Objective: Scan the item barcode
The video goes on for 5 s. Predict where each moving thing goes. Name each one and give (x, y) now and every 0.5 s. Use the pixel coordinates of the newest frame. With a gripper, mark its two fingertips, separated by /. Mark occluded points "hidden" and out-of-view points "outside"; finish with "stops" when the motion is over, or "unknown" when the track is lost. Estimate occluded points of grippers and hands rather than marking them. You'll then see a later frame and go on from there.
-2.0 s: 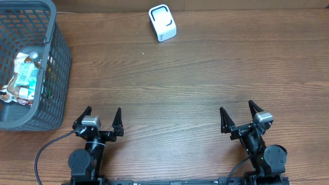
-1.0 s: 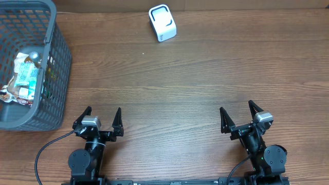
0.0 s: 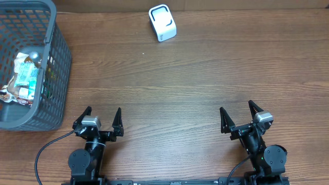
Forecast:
robot's left gripper: (92, 107)/(118, 109) (92, 107)/(118, 109) (91, 107)/(118, 109) (92, 107)/(118, 109) (92, 107)/(118, 109) (92, 107)/(118, 109) (91, 107)/(118, 109) (92, 107)/(118, 109) (92, 107)/(118, 109) (91, 107)/(117, 108) (92, 113)/(120, 118)

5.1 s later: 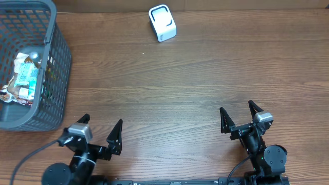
robot's left gripper: (89, 115)/(118, 119) (83, 100)/(114, 100) (85, 56)/(104, 57) (75, 47)/(102, 48) (79, 70)/(106, 69) (71, 83)/(97, 79) (48, 68)/(70, 61) outside/(18, 39) outside/(11, 51) outside/(26, 61) (16, 84)/(44, 76)

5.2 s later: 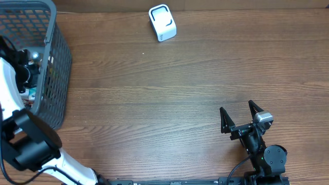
green-lidded jar: hidden hidden hidden hidden hidden hidden hidden (23, 85) (17, 69) (77, 66) (128, 67)
small teal tissue pack: (35, 90) (35, 90) (35, 90) (35, 91) (35, 91) (35, 92) (35, 92) hidden (39, 98) stops
robot's left gripper: (27, 89)/(53, 81) (32, 86)/(56, 79) (24, 86)/(46, 75) (33, 92)/(53, 81) (42, 97)/(56, 89) (38, 96)/(54, 86) (40, 94)/(54, 86) (16, 78)/(31, 69) (2, 52)/(21, 42) (83, 36)/(103, 34) (120, 62)/(138, 61)

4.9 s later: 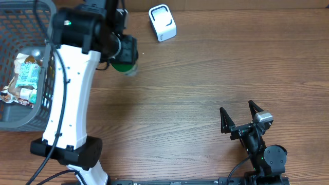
green-lidded jar: (125, 64) (141, 76) (156, 87) (164, 91) (170, 95) (171, 96) (170, 97) (174, 98) (178, 99) (181, 100) (181, 100)
robot's left gripper: (116, 57)/(134, 57) (135, 77)/(151, 73) (146, 82)/(161, 76) (155, 87)/(169, 82) (163, 93)/(176, 88) (158, 93)/(179, 90) (159, 90)/(179, 93) (164, 92)/(178, 94) (173, 95)/(190, 98) (173, 84)/(194, 87) (155, 53)/(156, 53)

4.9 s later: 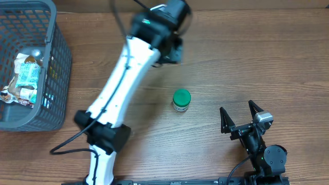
robot's left gripper: (162, 57)/(169, 57) (121, 46)/(121, 46) (63, 42)/(63, 42) (11, 56)/(11, 56) (1, 77)/(8, 66) (12, 87)/(20, 73) (28, 93)/(34, 83) (39, 100)/(44, 90) (42, 101)/(47, 92) (41, 100)/(45, 92) (39, 102)/(46, 91)

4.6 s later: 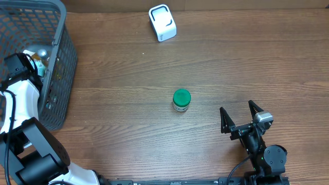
small teal tissue pack: hidden hidden (44, 101) hidden hidden hidden (65, 41) (116, 51) (145, 77) (151, 91) (151, 96)
robot's left gripper: (41, 101)/(46, 92) (37, 98)/(44, 86) (44, 105)/(54, 91) (53, 108)/(57, 101) (43, 90)/(43, 90) (16, 58)/(16, 58) (64, 40)/(64, 40) (117, 51)/(117, 51) (147, 76)/(147, 76) (152, 89)/(152, 89) (150, 94)/(150, 94)

